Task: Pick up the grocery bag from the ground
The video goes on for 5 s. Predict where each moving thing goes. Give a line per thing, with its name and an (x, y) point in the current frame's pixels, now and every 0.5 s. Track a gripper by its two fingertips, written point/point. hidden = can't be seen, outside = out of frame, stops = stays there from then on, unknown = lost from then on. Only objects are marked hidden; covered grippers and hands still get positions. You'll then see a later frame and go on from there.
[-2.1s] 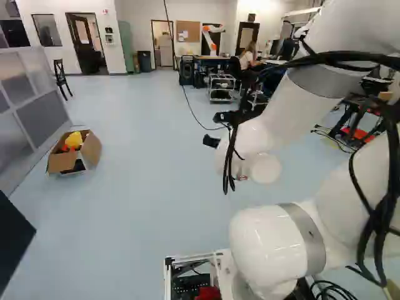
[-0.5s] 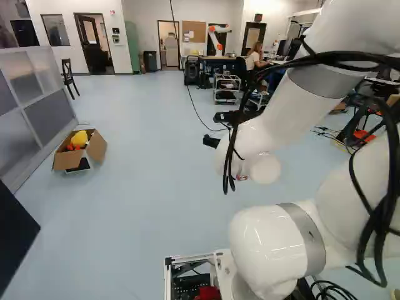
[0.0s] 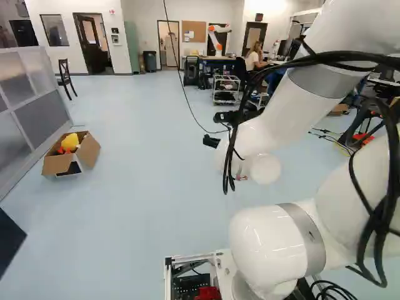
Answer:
brown paper grocery bag: hidden hidden (241, 160) (225, 166) (213, 173) (210, 181) (211, 192) (211, 200) stops
robot gripper: (204, 139)/(251, 141) (204, 139)/(251, 141) (204, 139)/(251, 141) (204, 139)/(251, 141) (204, 139)/(251, 141) (204, 139)/(251, 141) (204, 139)/(251, 141) (203, 137)/(248, 138) (201, 131)/(242, 133) (200, 133)/(236, 135) (200, 140)/(232, 142)

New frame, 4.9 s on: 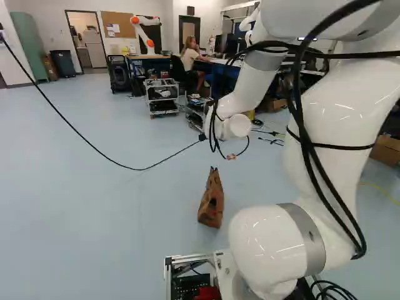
robot gripper: (200, 138)/(233, 140) (201, 148)/(229, 148) (201, 156)/(226, 154) (200, 158)/(224, 156) (199, 162)/(223, 160) (199, 166)/(222, 165) (199, 170)/(222, 169) (199, 174)/(221, 173) (198, 176)/(220, 178) (198, 179)/(220, 181) (198, 182)/(219, 184)

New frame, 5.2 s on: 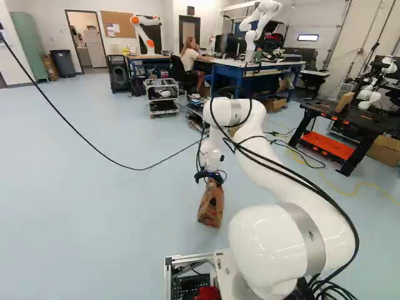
brown paper grocery bag: (211, 200) (211, 200) (211, 200) (210, 200) (209, 200) (208, 200) (208, 197) (208, 194) (208, 191) (208, 188) (209, 184)
robot gripper: (198, 183)/(219, 185) (198, 184)/(219, 186) (198, 184)/(218, 186) (201, 185)/(215, 187) (204, 187)/(212, 187) (207, 187)/(209, 187) (207, 183)/(210, 183) (208, 180)/(210, 180) (208, 176)/(210, 176) (208, 172)/(211, 172) (209, 169)/(211, 169)

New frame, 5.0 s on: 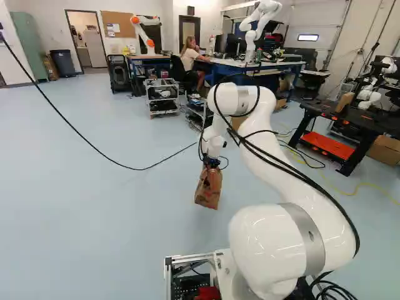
brown paper grocery bag: (209, 184) (209, 181) (208, 181) (207, 182) (206, 185) (206, 187) (206, 189) (207, 185) (209, 176) (211, 165) (215, 155)
robot gripper: (209, 169)/(211, 169) (209, 166)/(212, 166) (208, 164)/(211, 164) (207, 164)/(210, 164) (206, 165)/(209, 165) (206, 167)/(209, 167) (206, 168)/(209, 168) (207, 166)/(209, 166) (209, 158)/(211, 158) (213, 146)/(215, 146) (218, 138)/(221, 138)

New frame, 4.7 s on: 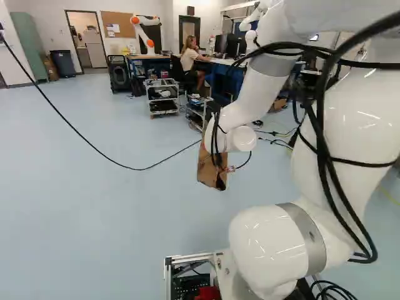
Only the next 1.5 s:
brown paper grocery bag: (212, 159) (216, 152) (219, 150) (221, 151)
robot gripper: (215, 141)/(217, 141) (221, 136)/(223, 136) (225, 138)/(227, 138) (227, 140)/(229, 140)

